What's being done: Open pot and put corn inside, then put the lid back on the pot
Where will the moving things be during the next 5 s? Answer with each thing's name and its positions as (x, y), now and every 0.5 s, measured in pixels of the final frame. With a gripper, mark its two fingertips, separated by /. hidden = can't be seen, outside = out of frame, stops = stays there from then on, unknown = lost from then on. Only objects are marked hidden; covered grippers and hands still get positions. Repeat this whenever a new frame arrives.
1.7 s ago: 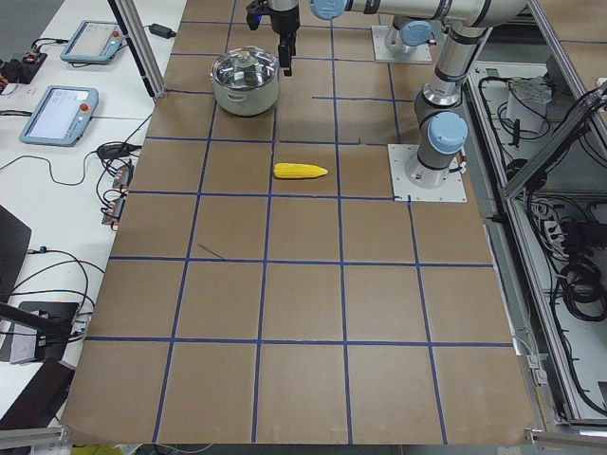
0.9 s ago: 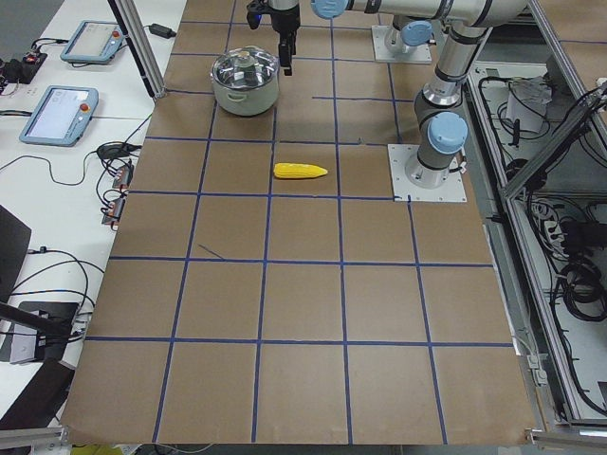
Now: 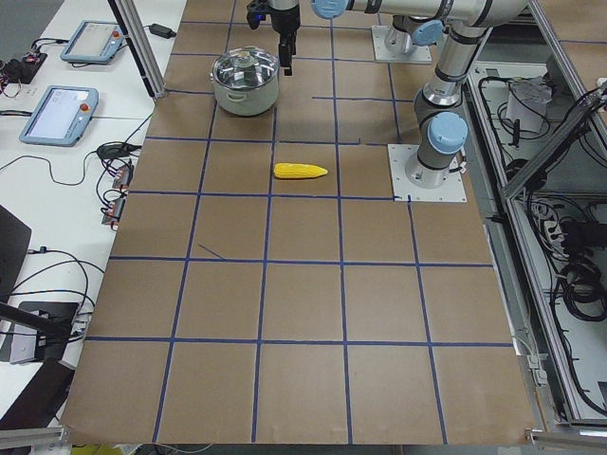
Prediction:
robot's right gripper: (265, 20)/(265, 6) (255, 50)/(254, 36) (254, 60)/(253, 45) (254, 65)/(253, 50) (254, 66)/(253, 53) (253, 64)/(253, 58) (253, 62)/(253, 61) (246, 62)/(246, 51) (244, 63)/(243, 49) stops

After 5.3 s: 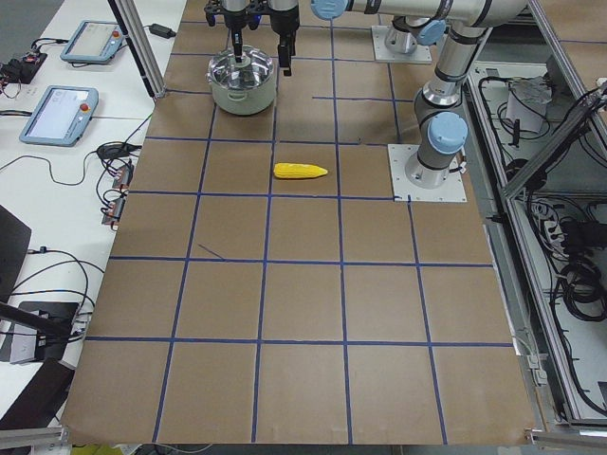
glass pot lid: (241, 67) (235, 49) (230, 31) (225, 14) (224, 9) (224, 4) (223, 1) (222, 0) (220, 0) (219, 0) hidden
yellow corn cob: (300, 171) (300, 171) (300, 171) (300, 171) (300, 171) (300, 171) (297, 166) (291, 158) (285, 151) (265, 111) (253, 85)
robot's left gripper: (288, 76)/(292, 57) (288, 76)/(292, 57) (288, 76)/(292, 57) (289, 77)/(293, 58) (274, 119)/(280, 99) (277, 160)/(281, 140) (287, 178)/(290, 159) (287, 178)/(290, 166) (278, 165)/(279, 159) (255, 117)/(255, 111) (238, 68)/(238, 63)
robot's right gripper: (242, 63)/(241, 54) (241, 61)/(240, 53) (235, 39)/(234, 31) (226, 5)/outside outside stops

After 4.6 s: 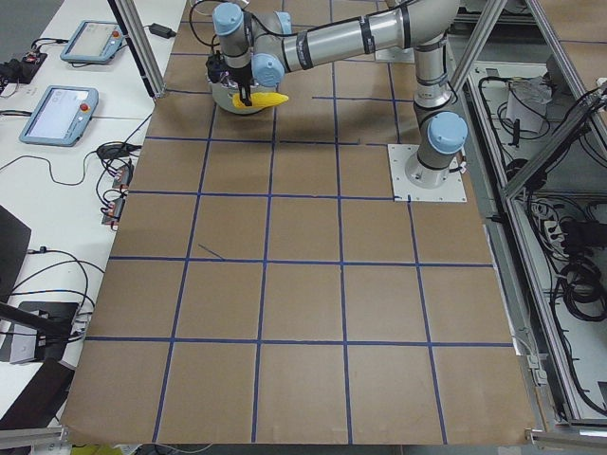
glass pot lid: (218, 0) hidden hidden hidden hidden hidden hidden (237, 58) (239, 62) stops
yellow corn cob: (260, 100) (252, 82) (243, 64) (241, 65) (240, 75) (240, 80) stops
robot's left gripper: (250, 105)/(250, 100) (238, 64)/(237, 59) (231, 61)/(231, 57) (232, 69)/(233, 60) (229, 68)/(232, 51) (237, 71)/(241, 52) (270, 74)/(272, 55) (277, 71)/(279, 52) (278, 75)/(280, 56) stops
robot's right gripper: outside outside outside outside outside (220, 6)/outside (222, 24)/(224, 16) (233, 48)/(234, 39) (243, 58)/(244, 49) stops

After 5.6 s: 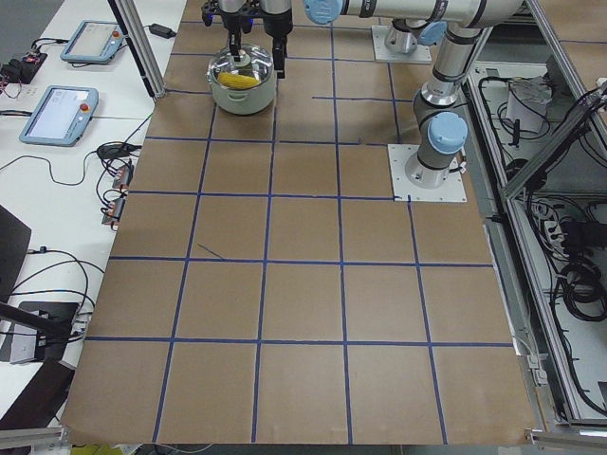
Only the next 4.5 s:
robot's right gripper: (240, 62)/(242, 53) (241, 62)/(242, 53) (235, 49)/(237, 34) (228, 13)/outside outside outside outside outside stops

